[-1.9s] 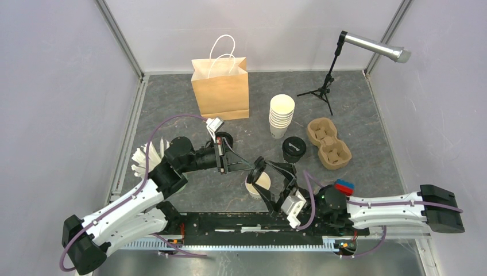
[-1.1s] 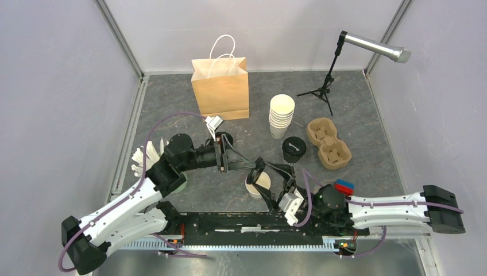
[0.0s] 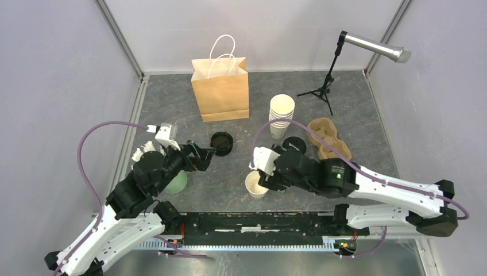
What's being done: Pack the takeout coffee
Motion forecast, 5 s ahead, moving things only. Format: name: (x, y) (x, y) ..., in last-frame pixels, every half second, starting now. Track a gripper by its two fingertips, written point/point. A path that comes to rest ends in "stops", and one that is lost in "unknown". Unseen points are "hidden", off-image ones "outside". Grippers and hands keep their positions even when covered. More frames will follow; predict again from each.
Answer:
black cup lid: (270, 175) hidden hidden hidden hidden hidden (257, 183) stops
robot's left gripper: (196, 145)/(214, 147) (192, 146)/(210, 149) (182, 145)/(200, 147) (185, 145)/(203, 147) (185, 145)/(203, 147) (185, 145)/(203, 147) (187, 143)/(206, 146) (220, 150)/(237, 155) (232, 165)/(245, 169) (239, 169)/(250, 173) (242, 170)/(251, 173)
robot's right gripper: (269, 178)/(276, 158) (261, 191)/(264, 170) (258, 193)/(261, 171) (258, 192)/(260, 170) (257, 191)/(259, 169) (257, 191)/(259, 168) (257, 185)/(261, 161) (261, 170)/(271, 150) (260, 174)/(267, 159) stops

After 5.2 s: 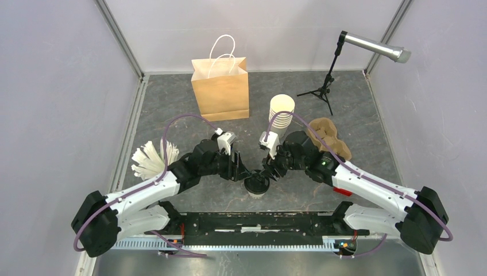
robot's left gripper: (242, 170)/(251, 174) (240, 170)/(251, 173) (240, 174)/(250, 176) (239, 176)/(249, 177) (244, 178)/(252, 179) (245, 178)/(252, 178) (247, 177)/(252, 178) (248, 175)/(253, 175) (249, 173)/(254, 173) (252, 175)/(256, 176) (253, 175)/(257, 177)
robot's right gripper: (261, 173)/(265, 162) (259, 176)/(264, 164) (258, 182)/(263, 171) (258, 182)/(263, 171) (258, 182)/(263, 171) (260, 176)/(264, 168) (256, 177)/(257, 173) (257, 176)/(259, 172) (259, 174)/(261, 170) (261, 167)/(264, 161) (263, 171)/(265, 167)

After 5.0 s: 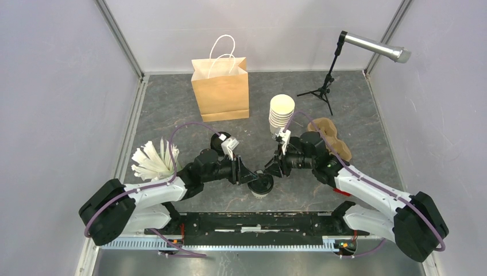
robot's left gripper: (253, 175)/(257, 177) (255, 172)/(259, 174) (255, 173)/(260, 175) (252, 171)/(262, 173) (247, 175)/(255, 177) (254, 178)/(258, 179) (246, 164)/(257, 167) (224, 156)/(240, 160) stops
robot's right gripper: (263, 171)/(265, 167) (266, 170)/(267, 168) (267, 172)/(268, 168) (269, 171)/(273, 163) (264, 177)/(268, 170) (264, 178)/(267, 173) (260, 177)/(271, 159) (258, 188)/(269, 168) stops

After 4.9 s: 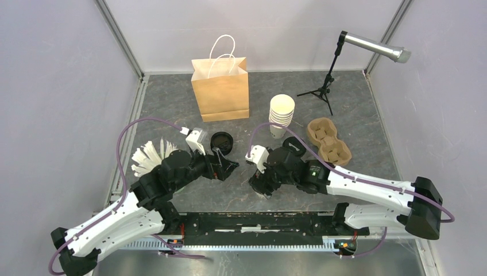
black cup lid: (262, 181) (264, 180) (286, 168) (292, 166) (296, 167) stops
white paper cup: (263, 185) (264, 185) (285, 173) (292, 171) (295, 171) stops
robot's left gripper: (221, 158)/(237, 162) (220, 158)/(237, 162) (220, 158)/(237, 162) (220, 158)/(237, 162) (220, 156)/(238, 159) (221, 156)/(240, 159) (232, 157)/(238, 158) (237, 147)/(242, 149) (228, 146)/(234, 147) (214, 97)/(231, 95) (179, 68)/(194, 62)
robot's right gripper: (256, 188)/(266, 168) (260, 187)/(271, 168) (281, 173)/(298, 160) (288, 170)/(307, 158) (292, 173)/(311, 161) (292, 171)/(311, 157) (286, 163)/(305, 148) (284, 160)/(302, 142) (279, 156)/(296, 139) (273, 147)/(293, 134) (277, 157)/(296, 147)

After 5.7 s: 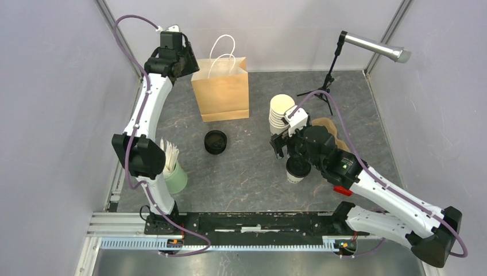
brown paper bag: (221, 89) (221, 87) (218, 81) (232, 98) (240, 143) (246, 154) stops
robot's left gripper: (186, 70)/(196, 67) (195, 75)/(195, 75) (195, 57)/(195, 57) (207, 65)/(207, 65) (224, 115)/(224, 115) (240, 122)/(240, 122) (234, 110)/(250, 115) (217, 108)/(236, 109) (206, 125)/(226, 123) stops
robot's right gripper: (271, 140)/(291, 126) (270, 136)/(290, 122) (279, 123)/(303, 112) (298, 113)/(326, 107) (307, 113)/(335, 111) (303, 120)/(330, 119) (311, 117)/(338, 115) (319, 136)/(339, 130) (325, 141)/(336, 136) stops

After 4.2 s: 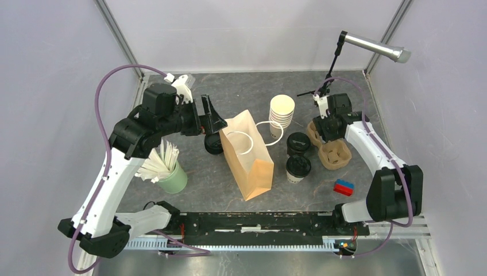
cardboard cup carrier: (329, 143) (329, 143) (329, 143) (331, 131) (330, 114) (309, 83) (274, 77) (261, 86) stops
robot's left gripper: (206, 125)/(226, 123) (206, 125)/(226, 123) (207, 125)/(226, 123) (207, 126)/(226, 124) (209, 127)/(227, 125) (218, 129)/(233, 127) (234, 132)/(247, 129) (240, 135)/(252, 130) (235, 133)/(248, 128) (238, 133)/(250, 126) (242, 130)/(251, 121)
robot's right gripper: (324, 140)/(336, 135) (325, 141)/(335, 137) (325, 142)/(333, 138) (327, 139)/(333, 137) (328, 115)/(335, 113) (305, 84)/(312, 83) (273, 78)/(277, 77) (259, 87)/(264, 87) (262, 85)/(267, 85) stops

